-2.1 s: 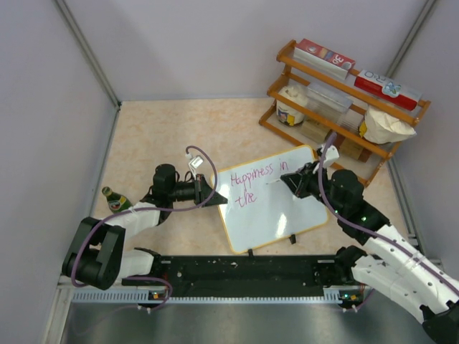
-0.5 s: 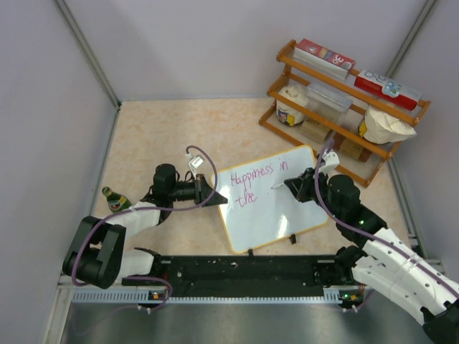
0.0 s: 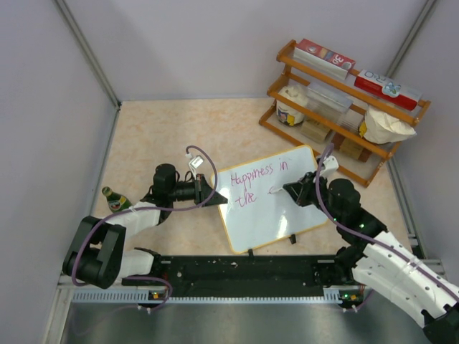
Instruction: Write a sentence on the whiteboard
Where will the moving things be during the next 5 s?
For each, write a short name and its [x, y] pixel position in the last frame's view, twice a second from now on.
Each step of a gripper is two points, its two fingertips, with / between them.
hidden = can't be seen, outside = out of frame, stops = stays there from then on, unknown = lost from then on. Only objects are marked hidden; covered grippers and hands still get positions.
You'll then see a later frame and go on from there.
white and magenta marker: [289, 187] [291, 186] [291, 180] [292, 182] [293, 185] [294, 185] [295, 180] stops
robot's right gripper: [285, 184]/[287, 184] [288, 184]/[289, 184] [287, 178]/[289, 178] [288, 180]/[290, 180] [289, 184]/[291, 184] [290, 184]/[291, 184] [291, 177]/[293, 176] [290, 178]/[292, 177] [291, 179]/[292, 178] [291, 179]/[293, 179] [291, 184]/[292, 184]

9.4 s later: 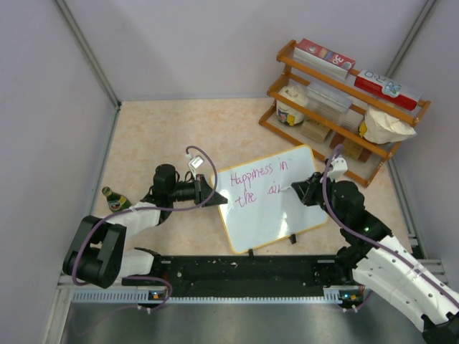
white and magenta marker: [298, 185] [299, 183] [300, 181] [302, 182] [304, 184] [306, 186] [319, 182] [337, 175] [337, 172] [334, 177] [331, 194]
robot's left gripper: [227, 201]/[227, 201] [227, 201]/[227, 201] [227, 201]/[227, 201] [227, 201]/[227, 201] [227, 201]/[227, 201] [219, 200]/[227, 204] [208, 194]/[222, 199] [198, 187]/[215, 192] [196, 176]/[214, 182] [201, 181]/[217, 189] [202, 187]/[217, 194]
robot's right gripper: [294, 183]/[296, 183] [296, 180]/[297, 180] [297, 178]/[299, 178] [299, 180]/[300, 179] [300, 181]/[302, 181] [302, 184]/[304, 184] [313, 181]/[315, 181] [337, 171]/[338, 172] [341, 160]/[343, 161] [330, 184]/[332, 184] [331, 200]/[333, 200]

